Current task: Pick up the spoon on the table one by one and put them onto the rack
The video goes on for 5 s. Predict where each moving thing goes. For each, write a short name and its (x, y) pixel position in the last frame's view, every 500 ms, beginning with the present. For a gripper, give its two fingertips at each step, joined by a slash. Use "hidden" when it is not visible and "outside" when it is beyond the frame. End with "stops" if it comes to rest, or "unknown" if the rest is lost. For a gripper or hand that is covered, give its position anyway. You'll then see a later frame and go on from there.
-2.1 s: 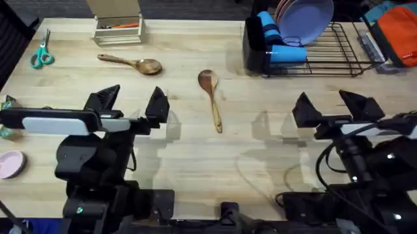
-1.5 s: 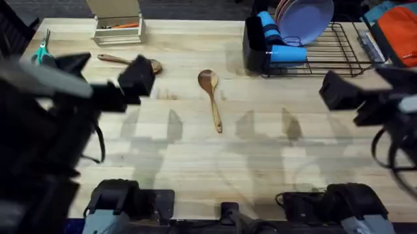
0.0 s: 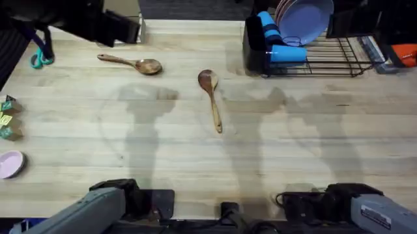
robot's left gripper: (81, 9)/(127, 28) (61, 14)/(100, 32) (102, 23)/(123, 48) (110, 24)/(127, 49) (111, 28)/(128, 52) (104, 21)/(122, 46) (122, 56)/(132, 74) (126, 61)/(135, 78) (132, 66)/(135, 73) (134, 69)/(135, 70) (134, 70)/(135, 70)
robot's right gripper: (334, 25)/(380, 23) (334, 25)/(380, 23) (328, 30)/(372, 28) (327, 31)/(370, 29) (327, 31)/(370, 29) (327, 31)/(370, 29) (326, 35)/(369, 33) stops

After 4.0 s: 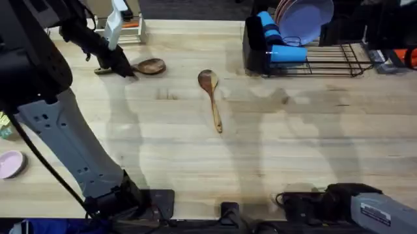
dark wooden spoon: (134, 68) (134, 69) (134, 71) (129, 65) (148, 50) (186, 33) (223, 17) (243, 9) (250, 9) (257, 8) (266, 10)
robot's left gripper: (132, 66)/(135, 73) (134, 69)/(135, 70) (134, 70)/(135, 70) (130, 68)/(130, 68) (129, 49)/(129, 49) (183, 38)/(183, 39) (211, 23)/(211, 23) outside outside outside outside

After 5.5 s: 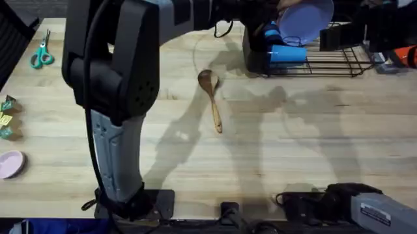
dark wooden spoon: (277, 13) (269, 12) (267, 12) (264, 13) (261, 13) stops
robot's left gripper: (279, 11)/(279, 11) (267, 19)/(267, 19) (260, 16)/(271, 22) (253, 20)/(273, 29) (243, 17)/(265, 29) (224, 8)/(248, 26) (220, 11)/(243, 31) (210, 9)/(233, 32) (196, 14)/(220, 38) (173, 40)/(202, 67) (157, 88)/(192, 94)
robot's right gripper: (326, 37)/(370, 29) (326, 37)/(370, 29) (326, 34)/(371, 26) (326, 34)/(371, 26) (326, 34)/(371, 26) (326, 34)/(371, 26) (326, 34)/(371, 26) (326, 34)/(371, 25) (327, 32)/(372, 19) (327, 33)/(372, 20) (326, 40)/(370, 27)

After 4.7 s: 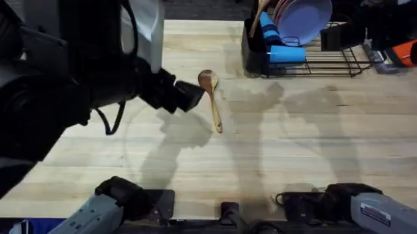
robot's left gripper: (161, 58)/(194, 81) (158, 93)/(192, 91) (161, 96)/(194, 89) (176, 92)/(205, 82) (195, 91)/(224, 84) (193, 89)/(223, 82) (200, 92)/(229, 87) (196, 94)/(224, 90) (198, 91)/(226, 87) (201, 98)/(224, 96) (212, 97)/(218, 96)
robot's right gripper: (327, 34)/(372, 20) (325, 44)/(368, 31) stops

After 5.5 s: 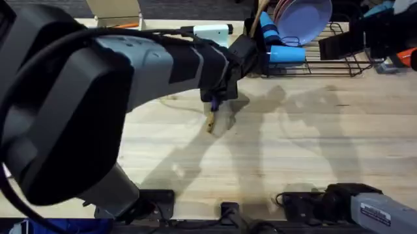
two-tone wooden spoon: (216, 97) (214, 71) (213, 44) (225, 18) (248, 6) (262, 4) (267, 5) (267, 11) (265, 18) stops
robot's left gripper: (216, 96)/(216, 96) (208, 93)/(208, 93) (206, 62)/(206, 62) outside outside outside outside outside (266, 20)/(266, 20) (260, 32)/(261, 32) (252, 34)/(268, 35)

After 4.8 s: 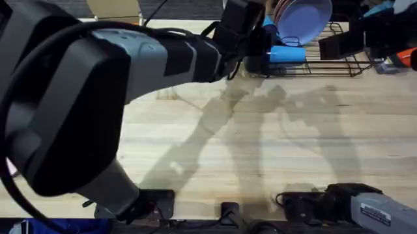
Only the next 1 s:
robot's left gripper: (253, 35)/(266, 35) (250, 29)/(270, 30) (212, 30)/(240, 30)

